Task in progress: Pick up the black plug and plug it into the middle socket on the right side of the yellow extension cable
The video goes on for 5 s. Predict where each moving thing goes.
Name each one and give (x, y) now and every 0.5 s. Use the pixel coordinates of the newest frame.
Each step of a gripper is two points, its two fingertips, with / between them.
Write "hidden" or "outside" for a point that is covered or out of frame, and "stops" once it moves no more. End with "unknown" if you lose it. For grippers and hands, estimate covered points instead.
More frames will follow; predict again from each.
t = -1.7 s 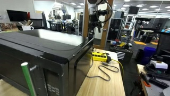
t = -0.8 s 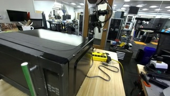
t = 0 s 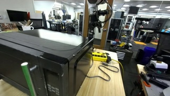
gripper: (100, 33)/(94, 34) (100, 33)/(94, 34) (99, 33)/(93, 35) (98, 35)/(94, 37) (96, 36)/(93, 38) (95, 41)/(93, 43) (96, 42)/(95, 44) (94, 43)/(93, 45) (91, 44)/(91, 47) (92, 45)/(91, 48) (91, 48)/(91, 50)

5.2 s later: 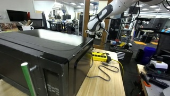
black plug: (93, 47) (93, 45) (94, 42) (95, 43) (96, 43) (96, 43) (97, 43) (98, 43) (99, 43) (100, 44) (100, 46)
gripper: (91, 48)/(91, 49) (92, 45)/(92, 46) (93, 41)/(95, 42) (93, 43)/(95, 44) (93, 44)/(96, 44) (96, 43)/(99, 42) (97, 44)/(100, 43) (97, 44)/(100, 44) (98, 43)/(101, 43) (98, 44)/(101, 44) (98, 46)/(101, 46)

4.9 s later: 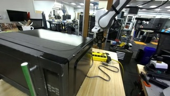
black plug: (100, 46) (100, 47) (99, 47) (99, 47) (99, 47) (99, 48) (99, 48) (98, 49) stops
gripper: (98, 46)/(101, 46) (98, 47)/(101, 47) (97, 48)/(100, 48) (97, 47)/(100, 47) (97, 47)/(100, 47) (97, 48)/(100, 48) (96, 48)/(99, 48) (97, 49)/(100, 49) stops

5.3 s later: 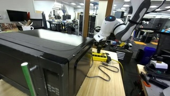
gripper: (97, 48)/(101, 49) (94, 46)/(101, 49) (95, 41)/(102, 45) (98, 37)/(101, 39) (98, 41)/(98, 41) (92, 44)/(92, 44) (91, 42)/(91, 42) (98, 41)/(98, 41) (102, 43)/(102, 43) (103, 45)/(103, 45) (102, 46)/(102, 46)

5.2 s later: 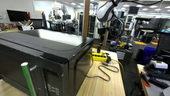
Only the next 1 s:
gripper: (101, 46)/(101, 46) (101, 46)/(101, 47) (100, 43)/(98, 44)

